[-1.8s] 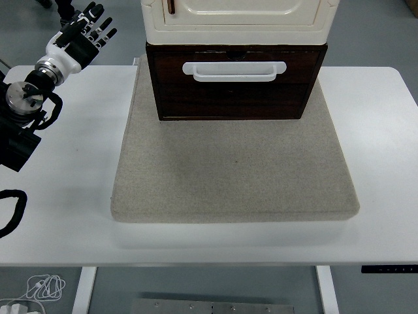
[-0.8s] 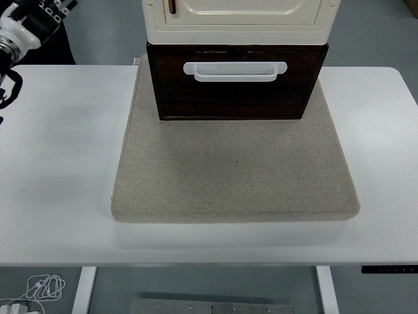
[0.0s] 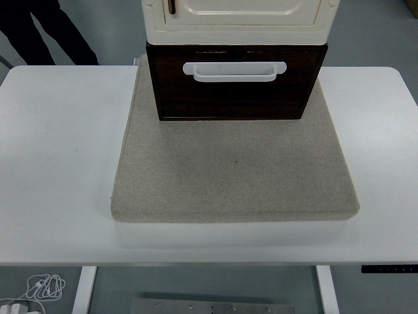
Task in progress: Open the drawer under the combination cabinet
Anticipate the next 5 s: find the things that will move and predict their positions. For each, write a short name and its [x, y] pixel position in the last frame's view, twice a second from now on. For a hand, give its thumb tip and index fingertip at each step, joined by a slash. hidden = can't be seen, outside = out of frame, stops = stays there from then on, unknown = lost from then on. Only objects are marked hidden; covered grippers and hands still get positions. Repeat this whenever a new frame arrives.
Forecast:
black and white robot hand: outside outside outside [197, 44]/[229, 0] [185, 80]/[225, 20] [195, 87]/[230, 37] [206, 96]/[239, 52] [217, 100]/[246, 59] [218, 101]/[244, 60] [220, 105]/[245, 64] [221, 109]/[246, 68]

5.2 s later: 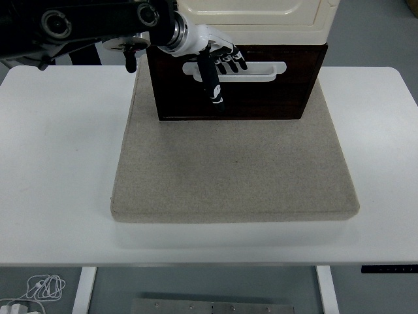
dark wooden drawer with white handle: [236, 68] [236, 69] [236, 71] [237, 74] [238, 75] [238, 77] [238, 79] [239, 81] [240, 84] stops
black and white robot hand: [221, 110]/[246, 69] [224, 116]/[248, 75] [224, 119]/[249, 79] [227, 124]/[254, 85] [227, 127]/[255, 88] [227, 129]/[258, 91] [225, 132]/[259, 95] [223, 136]/[260, 101] [224, 140]/[263, 107] [225, 141]/[267, 109] [246, 118]/[293, 80]

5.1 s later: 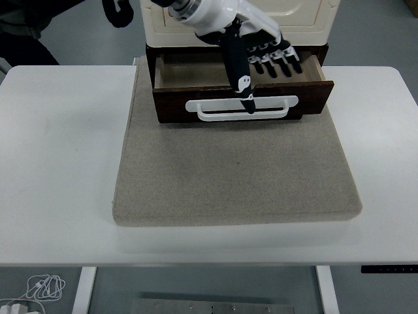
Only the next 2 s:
black and white robot hand: [251, 112]/[300, 72] outside outside outside [69, 2]/[78, 0]

